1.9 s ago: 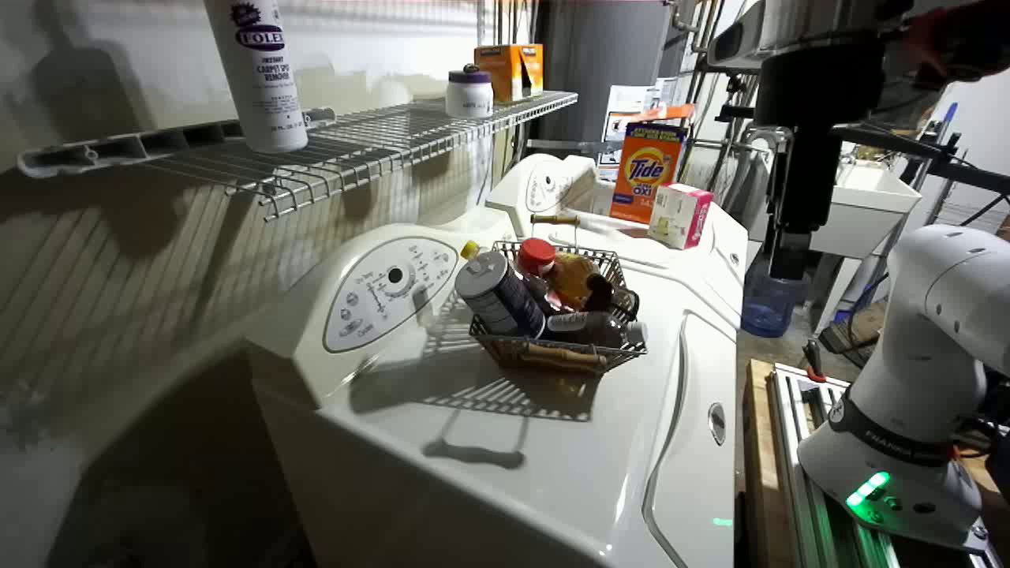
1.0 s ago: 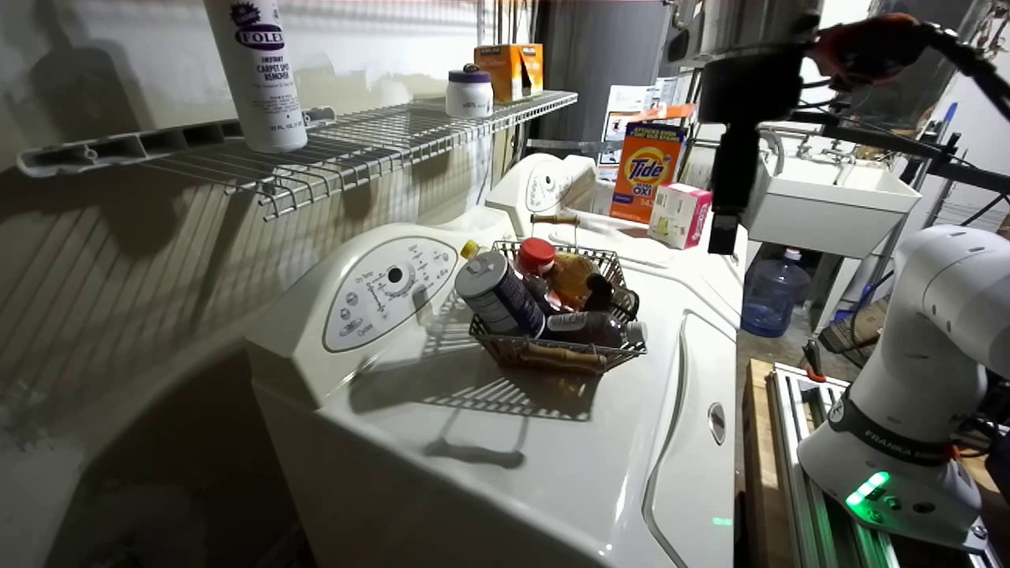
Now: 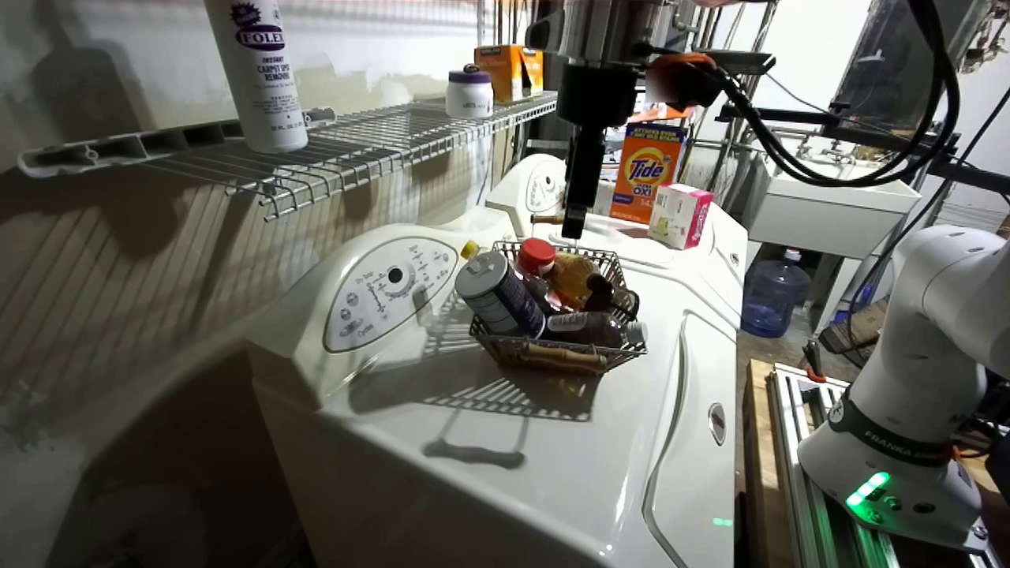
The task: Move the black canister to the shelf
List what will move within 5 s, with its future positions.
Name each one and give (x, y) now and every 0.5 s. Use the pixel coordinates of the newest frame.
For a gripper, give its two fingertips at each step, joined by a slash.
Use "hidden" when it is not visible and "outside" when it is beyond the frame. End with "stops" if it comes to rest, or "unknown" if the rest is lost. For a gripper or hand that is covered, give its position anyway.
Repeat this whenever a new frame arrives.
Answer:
black canister: (502, 301) (502, 301) (502, 301) (502, 301) (502, 301) (502, 303) (501, 303) (494, 293) (497, 246) (478, 157) (463, 115)
gripper: (571, 207)/(571, 235) (531, 212)/(533, 241) (506, 228)/(512, 260) (498, 256)/(507, 286) (496, 265)/(507, 294) (487, 271)/(497, 300) (484, 276)/(493, 303) (482, 264)/(489, 290) (488, 210)/(487, 231) (486, 121)/(476, 132) (466, 56)/(451, 60)

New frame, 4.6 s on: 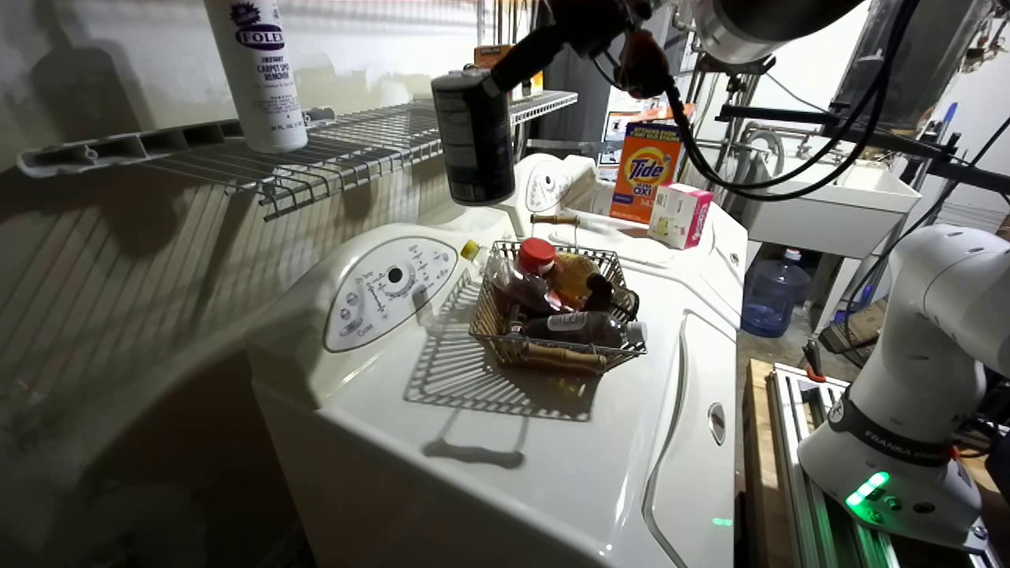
black canister: (473, 137) (461, 109) (448, 81) (424, 59) (393, 54) (373, 66) (377, 82) (384, 90) (392, 87) (402, 90) (402, 92)
gripper: (482, 99)/(471, 108) (465, 58)/(450, 62) (463, 53)/(446, 56) (441, 12)/(417, 7) (403, 14)/(375, 10) (386, 33)/(358, 33) (391, 51)/(363, 50) (398, 44)/(369, 43) (427, 30)/(401, 37) (441, 41)/(419, 54) (444, 41)/(425, 58)

